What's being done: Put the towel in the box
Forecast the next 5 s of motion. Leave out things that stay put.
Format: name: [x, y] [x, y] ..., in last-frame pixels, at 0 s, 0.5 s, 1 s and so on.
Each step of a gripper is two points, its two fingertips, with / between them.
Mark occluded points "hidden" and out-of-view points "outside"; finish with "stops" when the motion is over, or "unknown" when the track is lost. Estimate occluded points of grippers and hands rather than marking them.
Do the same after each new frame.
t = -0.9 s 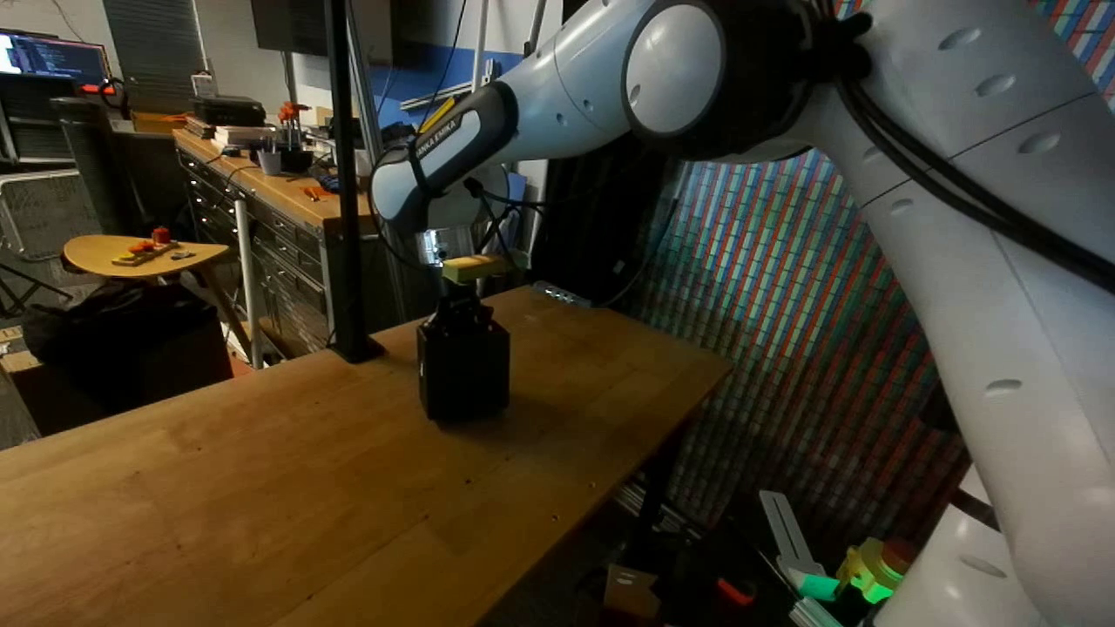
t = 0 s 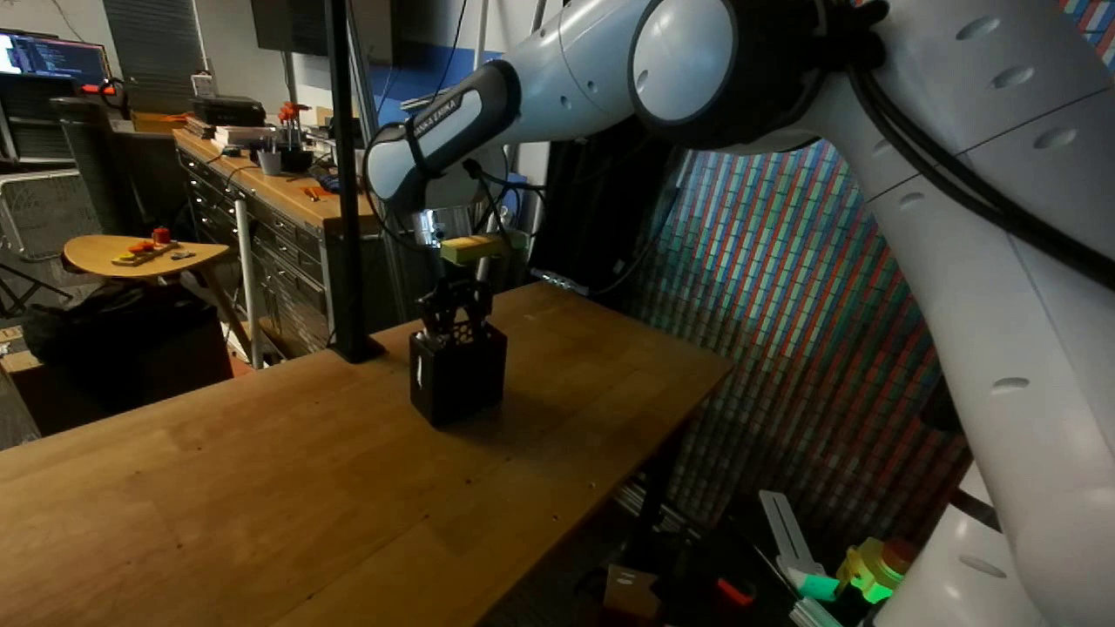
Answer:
gripper: [480, 342]/[457, 352] [482, 299]/[469, 305] [461, 278]/[460, 279] [427, 290]/[427, 290] [421, 314]/[421, 314] [423, 325]/[422, 325] [424, 334]/[424, 335] [426, 333]/[426, 333] [431, 331]/[431, 331] stops

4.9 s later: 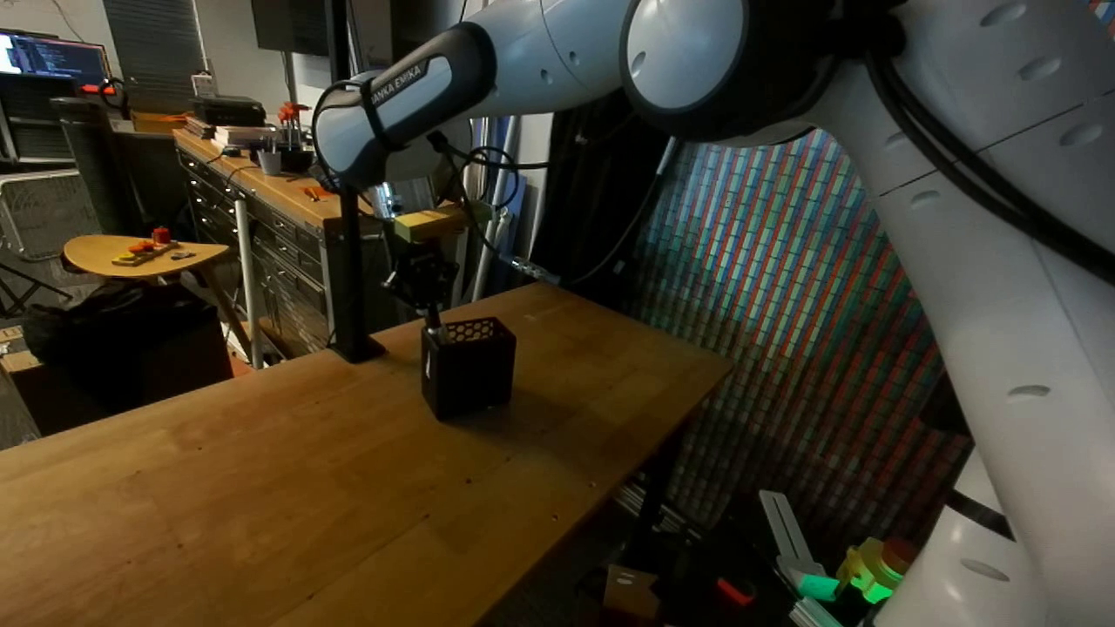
gripper: [438, 326]/[437, 326] [440, 330]/[440, 330] [446, 335]/[446, 335] [455, 348]/[454, 348] [460, 363]/[460, 363] [465, 373]/[465, 373] [472, 382]/[471, 382] [479, 384]/[479, 384] [493, 365]/[492, 365] [480, 312]/[480, 312] [455, 285]/[454, 285]

